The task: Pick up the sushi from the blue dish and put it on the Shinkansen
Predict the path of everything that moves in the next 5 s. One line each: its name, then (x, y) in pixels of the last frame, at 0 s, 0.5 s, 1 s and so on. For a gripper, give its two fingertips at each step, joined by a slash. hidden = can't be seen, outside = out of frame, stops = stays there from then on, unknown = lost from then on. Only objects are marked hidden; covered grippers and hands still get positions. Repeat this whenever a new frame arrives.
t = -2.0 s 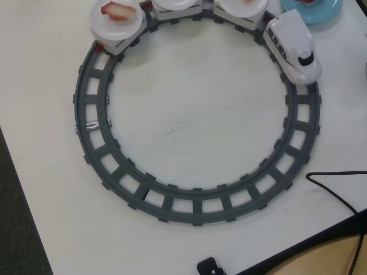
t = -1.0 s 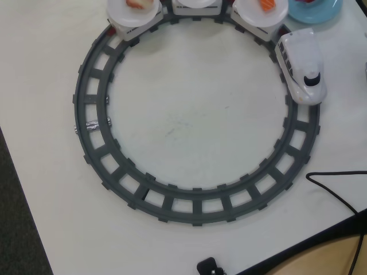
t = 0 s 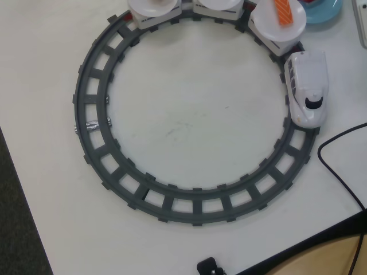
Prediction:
red tuna sushi: (306, 0) (306, 0) hidden hidden hidden hidden (365, 46) (344, 47) (320, 45) (308, 47) (306, 54)
orange salmon sushi: (283, 9) (291, 16) (297, 25) (303, 34) (310, 44) (315, 54) (318, 66) (320, 78) (321, 90) (320, 101) (319, 113)
red and white octopus sushi: hidden hidden hidden hidden hidden hidden hidden (239, 0) (244, 0) (252, 2) (261, 5)
white Shinkansen toy train with plates: (235, 35) (242, 38) (250, 44) (258, 49) (264, 55) (270, 61) (274, 68) (277, 75) (280, 83) (281, 91) (282, 99)
white robot gripper: outside outside outside outside outside outside (350, 56)/(361, 60) (332, 55)/(342, 60) (309, 49)/(320, 55) (296, 49)/(310, 56) (293, 54)/(308, 63)

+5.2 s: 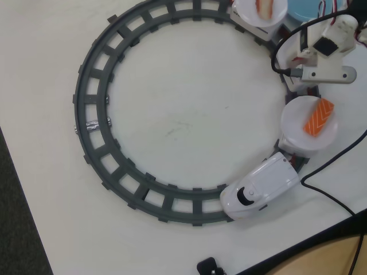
red tuna sushi: (306, 56) (312, 69) (318, 82) (320, 94) (320, 106) (316, 117) (311, 119) (307, 125) (304, 133) (298, 143) (292, 153)
orange salmon sushi: (319, 117) (315, 129) (310, 141) (305, 152) (298, 163) (289, 172) (280, 181) (270, 188) (259, 195) (247, 200) (235, 205)
red and white octopus sushi: (264, 6) (273, 12) (283, 18) (290, 26) (297, 35) (302, 45) (307, 54) (310, 64) (313, 75) (314, 86) (315, 97)
white Shinkansen toy train with plates: (283, 103) (282, 110) (281, 117) (279, 124) (276, 132) (272, 139) (267, 145) (261, 151) (256, 155) (249, 160) (243, 164)
white robot gripper: (291, 56)/(307, 66) (309, 65)/(323, 77) (326, 75)/(339, 87) (337, 91)/(348, 104) (333, 117)/(343, 125) (318, 122)/(328, 131) (312, 121)/(323, 130) (314, 123)/(326, 131) (318, 126)/(331, 133) outside outside

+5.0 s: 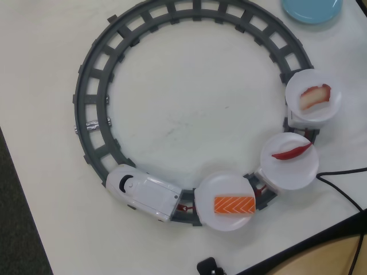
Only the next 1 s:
red tuna sushi: (292, 153) (284, 163) (278, 170)
orange salmon sushi: (235, 205) (221, 208) (209, 210)
red and white octopus sushi: (315, 97) (313, 109) (312, 118)
white Shinkansen toy train with plates: (243, 164) (234, 167) (227, 170)

